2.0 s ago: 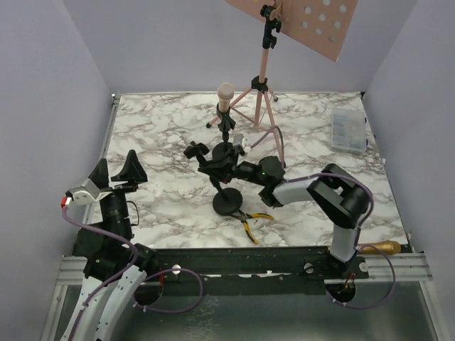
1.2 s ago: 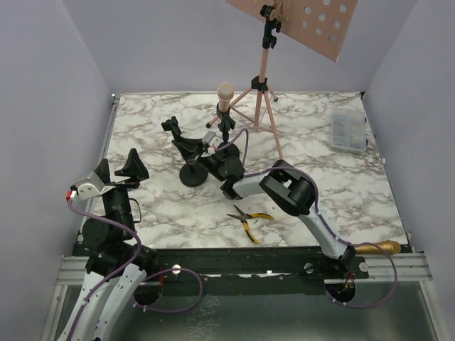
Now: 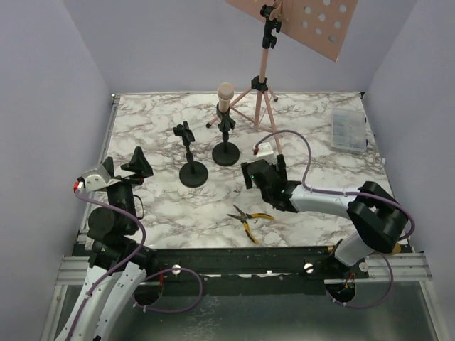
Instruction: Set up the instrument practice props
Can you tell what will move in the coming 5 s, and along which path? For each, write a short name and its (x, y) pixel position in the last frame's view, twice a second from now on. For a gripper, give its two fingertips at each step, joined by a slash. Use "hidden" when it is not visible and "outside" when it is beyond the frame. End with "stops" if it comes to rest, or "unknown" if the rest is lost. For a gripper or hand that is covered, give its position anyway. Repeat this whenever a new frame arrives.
gold microphone: (371, 248) hidden (371, 248) (367, 248) (363, 248) (364, 248) (364, 247) (362, 222) (346, 184) (339, 170) (314, 179)
robot's left gripper: (110, 156)/(138, 146) (111, 156)/(138, 146) (118, 155)/(146, 147) (120, 157)/(147, 152) (120, 157)/(147, 152) (120, 157)/(148, 152) (123, 156)/(151, 152) (128, 155)/(156, 152) (134, 154)/(162, 151) stops
robot's right gripper: (252, 172)/(275, 167) (321, 157)/(335, 178) (371, 200)/(370, 225) (382, 234)/(373, 254) (388, 242)/(376, 260) (389, 243)/(385, 255) (389, 245)/(385, 257) (388, 206)/(390, 219) (344, 165)/(355, 180) (339, 164)/(345, 171) (334, 161)/(339, 166)

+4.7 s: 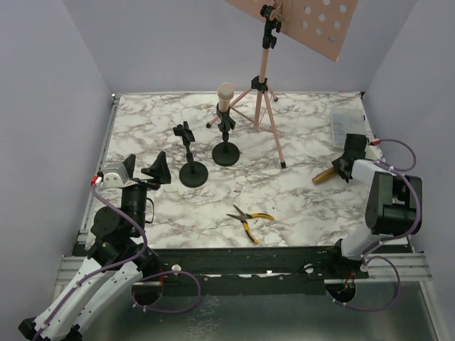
gold microphone: (337, 170) (297, 184) (258, 198) (251, 202) (240, 201) (233, 196) (229, 198) (241, 199) (253, 196) (257, 195) (259, 196)
robot's left gripper: (134, 154)/(163, 151) (134, 153)/(163, 149) (153, 155)/(179, 151) (211, 174)/(221, 169) (227, 175)/(233, 172) (231, 169)/(238, 170) (236, 174)/(242, 177) (220, 170)/(236, 174) (176, 182)/(197, 175) (180, 166)/(194, 163) (188, 155)/(195, 155)
robot's right gripper: (338, 167)/(341, 171) (318, 152)/(323, 155) (255, 198)/(257, 194) (248, 204)/(249, 200) (233, 208)/(234, 204) (225, 200)/(229, 193) (221, 192)/(225, 186) (236, 188)/(240, 187) (254, 184)/(259, 183) (255, 184)/(260, 183) (261, 184)/(265, 182)

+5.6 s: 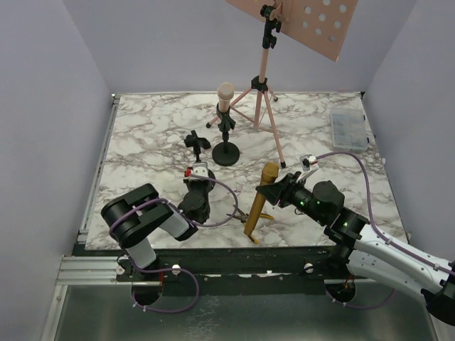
black microphone stand: (200, 166) (205, 173) (207, 175) stops
gold microphone: (261, 198) (260, 198) (261, 198) (262, 198) (263, 199) (265, 200) (266, 196) (264, 194) (255, 176) (244, 155) (234, 136)
robot's left gripper: (196, 164)/(202, 164) (199, 172)/(206, 170) (203, 175)/(215, 170) (202, 193)/(228, 188) (195, 187)/(215, 194) (233, 168)/(255, 193) (210, 108)/(222, 128) (200, 125)/(206, 146) (202, 130)/(206, 148) (203, 135)/(207, 152) (203, 135)/(207, 152)
robot's right gripper: (259, 186)/(264, 185) (258, 186)/(263, 185) (258, 185)/(263, 185) (259, 185)/(264, 184) (260, 187)/(265, 186) (262, 188)/(268, 186) (263, 185)/(269, 184) (261, 184)/(266, 182) (245, 156)/(251, 153) (233, 134)/(240, 128) (227, 132)/(233, 125)

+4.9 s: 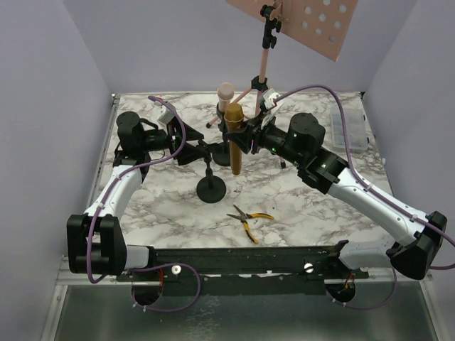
black microphone stand: (210, 175) (210, 175) (211, 174) (211, 173) (211, 173) (208, 172) (204, 172) (208, 175) (212, 176) (218, 176) (220, 178)
gold microphone: (235, 136) (232, 137) (230, 134) (225, 136) (220, 138) (215, 138) (213, 138) (219, 141) (222, 143) (227, 143) (229, 145)
robot's left gripper: (203, 135)/(207, 152) (204, 137)/(209, 155) (206, 143)/(207, 147) (206, 142)/(207, 149) (204, 141)/(207, 148) (202, 141)/(204, 148) (202, 140)/(205, 147) (206, 144)/(208, 150) (207, 142)/(210, 149) (214, 143)/(216, 151) (211, 137)/(218, 155)
robot's right gripper: (228, 132)/(234, 126) (225, 131)/(231, 125) (223, 131)/(229, 124) (218, 135)/(222, 127) (207, 136)/(212, 127) (200, 135)/(206, 127) (197, 140)/(215, 125) (217, 142)/(239, 122) (231, 181)/(249, 163) (238, 191)/(256, 176) (247, 184)/(267, 170)

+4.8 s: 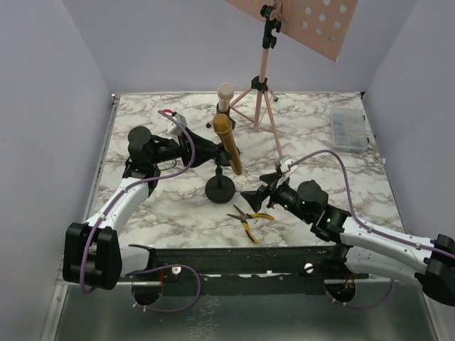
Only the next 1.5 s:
robot's left gripper: (214, 143)/(217, 151) (204, 130)/(214, 151) (153, 116)/(177, 127) (138, 118)/(162, 123)
robot's right gripper: (242, 191)/(260, 176) (267, 169)/(291, 157) (316, 131)/(348, 127) (340, 128)/(372, 126)

